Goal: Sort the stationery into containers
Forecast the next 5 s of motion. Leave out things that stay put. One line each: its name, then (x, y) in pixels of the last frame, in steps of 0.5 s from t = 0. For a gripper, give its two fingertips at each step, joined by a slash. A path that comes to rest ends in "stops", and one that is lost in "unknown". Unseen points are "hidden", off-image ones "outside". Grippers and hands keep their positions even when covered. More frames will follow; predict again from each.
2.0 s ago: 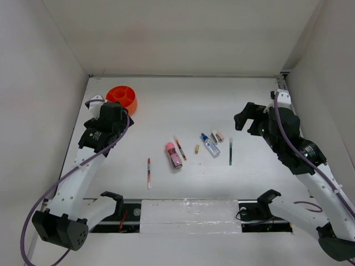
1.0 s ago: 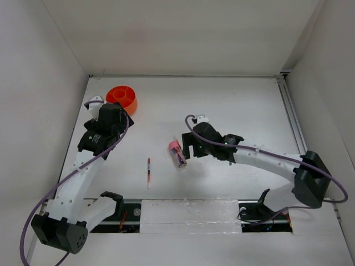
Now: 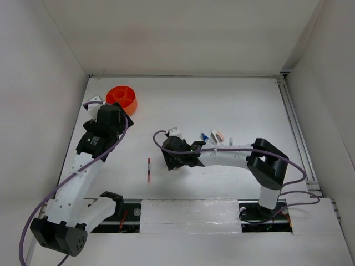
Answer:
pink-capped tube of pens: (174, 156) hidden (168, 136) (171, 129) (163, 127) (153, 111) (141, 95) hidden hidden hidden hidden
robot's left gripper: (106, 131)/(125, 119) (106, 131)/(125, 119) (126, 125)/(144, 115) (156, 123)/(167, 119) (162, 124)/(168, 121) (159, 119)/(163, 117) (131, 90)/(137, 85) (107, 74)/(114, 70) (108, 76)/(114, 72) (109, 79)/(116, 76) (108, 82)/(114, 78)
robot's right gripper: (169, 164)/(181, 159) (171, 165)/(181, 160) (167, 150)/(177, 147) (168, 141)/(177, 137) (161, 141)/(170, 136) (160, 137)/(175, 130) (185, 135)/(202, 128) (190, 144)/(207, 136) (190, 146)/(206, 138) (189, 147)/(206, 139) (189, 148)/(205, 140)

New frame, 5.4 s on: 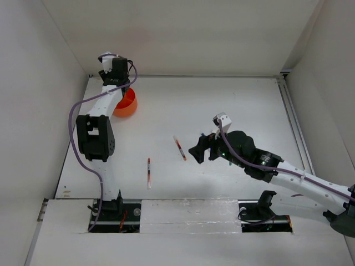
small yellow eraser: hidden hidden (197, 149) hidden hidden hidden (180, 129) (170, 128) (168, 122) (169, 120) (169, 118)
robot's left gripper: (109, 85)/(115, 81) (107, 86)/(119, 79) (112, 69)/(131, 60) (117, 84)/(136, 73) (119, 96)/(139, 87) (123, 98)/(142, 90) (159, 116)/(169, 110) (167, 115)/(173, 113) (169, 117)/(172, 116) stops
robot's right gripper: (189, 149)/(205, 141) (189, 149)/(205, 141) (190, 150)/(207, 145) (191, 151)/(201, 150) (195, 149)/(203, 149) (197, 149)/(199, 149) (181, 133)/(183, 132) (167, 132)/(168, 131) (168, 123)/(169, 122) stops

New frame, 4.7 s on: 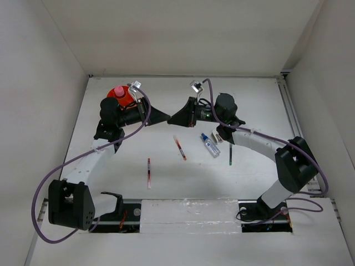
small yellow eraser: (169, 119) (170, 117) (169, 113) (167, 108) (165, 102) (146, 66) hidden hidden hidden hidden hidden
robot's left gripper: (170, 116)/(170, 116) (170, 115)/(170, 115) (169, 112)/(170, 112) (169, 111)/(169, 111) (163, 96)/(164, 96) (139, 61)/(140, 60) (125, 52)/(127, 51) (118, 67)/(120, 66) (120, 79)/(121, 77) (121, 83)/(122, 82) (121, 84)/(122, 83)
robot's right gripper: (168, 121)/(168, 120) (168, 120)/(168, 119) (168, 119)/(168, 118) (169, 121)/(167, 117) (170, 126)/(173, 120) (180, 129)/(191, 121) (193, 134)/(206, 127) (192, 143)/(206, 135) (190, 149)/(203, 141) stops

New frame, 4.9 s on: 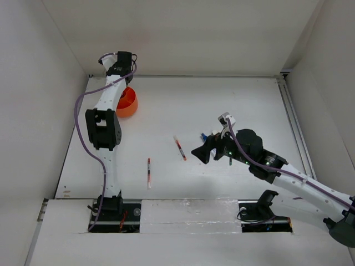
pink and white mini stapler: (217, 136) (217, 136) (217, 136) (217, 136) (217, 136) (217, 136) (217, 136) (217, 135) (216, 129) (212, 117) (177, 114)
clear bottle with blue cap: (211, 146) (211, 146) (211, 146) (211, 146) (211, 145) (211, 145) (211, 145) (210, 145) (206, 147) (203, 150) (203, 151)
robot's left gripper: (121, 84)/(122, 83) (119, 86)/(121, 84) (118, 88)/(124, 82) (121, 76)/(137, 64) (123, 61)/(141, 50) (133, 94)/(150, 85) (131, 96)/(148, 89) (132, 98)/(150, 91) (132, 98)/(149, 91) (152, 106)/(164, 101) (159, 104)/(167, 103)
robot's right gripper: (191, 151)/(204, 143) (192, 151)/(204, 143) (192, 151)/(204, 143) (194, 147)/(209, 141) (205, 134)/(223, 132) (216, 130)/(232, 129) (214, 137)/(229, 135) (211, 140)/(224, 138) (215, 140)/(220, 139) (208, 123)/(213, 121) (171, 121)/(176, 118)

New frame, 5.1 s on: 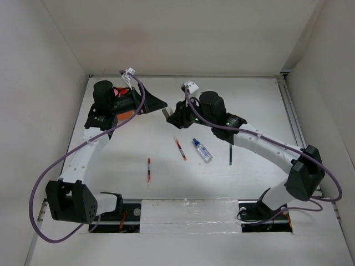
pink and white mini stapler: (169, 113) (165, 109) (161, 111) (150, 108) (126, 95) hidden (102, 91) (104, 96) (106, 100) (107, 103) (107, 103)
robot's left gripper: (159, 105)/(167, 104) (159, 107)/(166, 105) (160, 107)/(162, 106) (152, 104)/(155, 102) (107, 89)/(111, 87) (93, 82)/(97, 80) (98, 89)/(102, 87) (103, 91)/(106, 89) (101, 95)/(107, 93) (91, 94)/(105, 88) (68, 68)/(86, 55)
robot's right gripper: (167, 119)/(171, 116) (160, 113)/(164, 110) (157, 117)/(162, 113) (153, 121)/(167, 110) (177, 129)/(191, 118) (185, 139)/(198, 125) (181, 144)/(192, 130) (180, 147)/(191, 132) (180, 147)/(191, 132) (180, 146)/(192, 132) (185, 139)/(201, 129)

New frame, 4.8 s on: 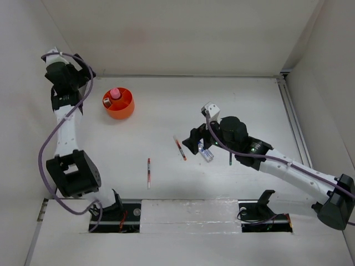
clear bottle with blue cap: (204, 150) (204, 150) (204, 149) (204, 149) (204, 149) (202, 145) (189, 126) (173, 118) (170, 118) (168, 120) (166, 120)
robot's left gripper: (72, 78)/(90, 67) (86, 62)/(100, 54) (133, 72)/(151, 67) (137, 101)/(157, 97) (133, 101)/(154, 98) (133, 102)/(154, 98) (154, 107)/(171, 106) (170, 114)/(180, 116) (169, 109)/(177, 112) (169, 108)/(170, 108) (167, 108)/(169, 108)
robot's right gripper: (182, 141)/(196, 130) (190, 140)/(207, 132) (197, 140)/(214, 134) (198, 148)/(214, 143) (200, 154)/(215, 149) (203, 154)/(209, 152) (189, 135)/(195, 133) (171, 126)/(174, 123) (167, 128)/(169, 124) (165, 130)/(167, 127) (163, 133)/(168, 124)

